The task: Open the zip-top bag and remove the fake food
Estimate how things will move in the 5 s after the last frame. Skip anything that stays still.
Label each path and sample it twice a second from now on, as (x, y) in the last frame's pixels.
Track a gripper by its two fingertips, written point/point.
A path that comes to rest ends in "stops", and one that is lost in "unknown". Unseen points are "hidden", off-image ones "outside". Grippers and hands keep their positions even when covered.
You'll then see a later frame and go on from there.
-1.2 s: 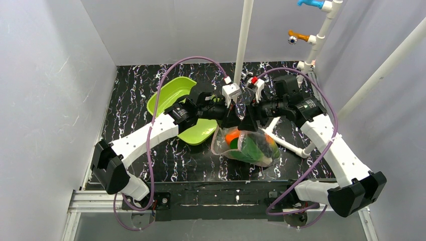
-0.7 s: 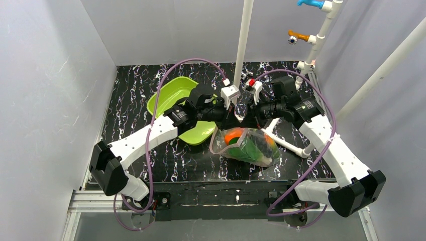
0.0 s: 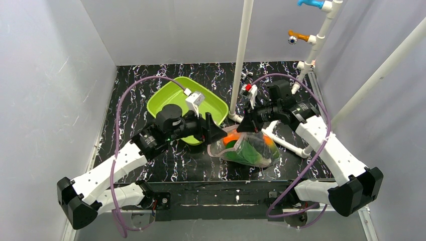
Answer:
green leafy toy bok choy: (246, 152) (244, 153) (244, 153) (241, 153) (239, 155) (236, 155) (230, 153) (230, 151) (230, 149) (226, 145) (211, 136)
robot's left gripper: (216, 127)/(227, 133) (221, 143)/(229, 143) (230, 149)/(231, 149) (225, 142)/(226, 143) (226, 145)/(227, 145) (223, 140)/(224, 140) (219, 142)/(219, 142) (220, 145)/(221, 146) (220, 143)/(220, 143) (214, 133)/(214, 133) (199, 127)/(200, 127)
robot's right gripper: (237, 129)/(237, 129) (235, 130)/(235, 130) (236, 130)/(236, 130) (236, 137)/(236, 137) (232, 146)/(232, 146) (233, 146)/(233, 146) (235, 140)/(235, 140) (237, 136)/(237, 136) stops

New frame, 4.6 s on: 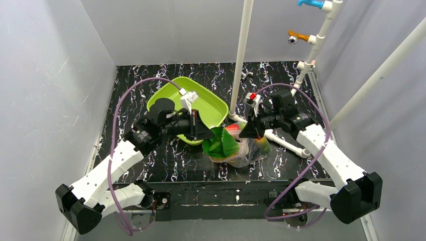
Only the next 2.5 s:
green leafy toy bok choy: (225, 144) (208, 136) (193, 133) (179, 119) (181, 109) (184, 99)
yellow toy lemon: hidden (233, 153) (238, 154) (240, 154) stops
robot's left gripper: (214, 134)/(215, 134) (200, 127)/(200, 127) (183, 123)/(183, 124) (171, 117)/(172, 117) (177, 107)/(178, 107) (180, 95)/(181, 95)
robot's right gripper: (239, 135)/(239, 135) (240, 135)/(240, 135) (242, 134)/(242, 134) (245, 135)/(245, 135) (245, 140)/(245, 140) (245, 141)/(245, 141)

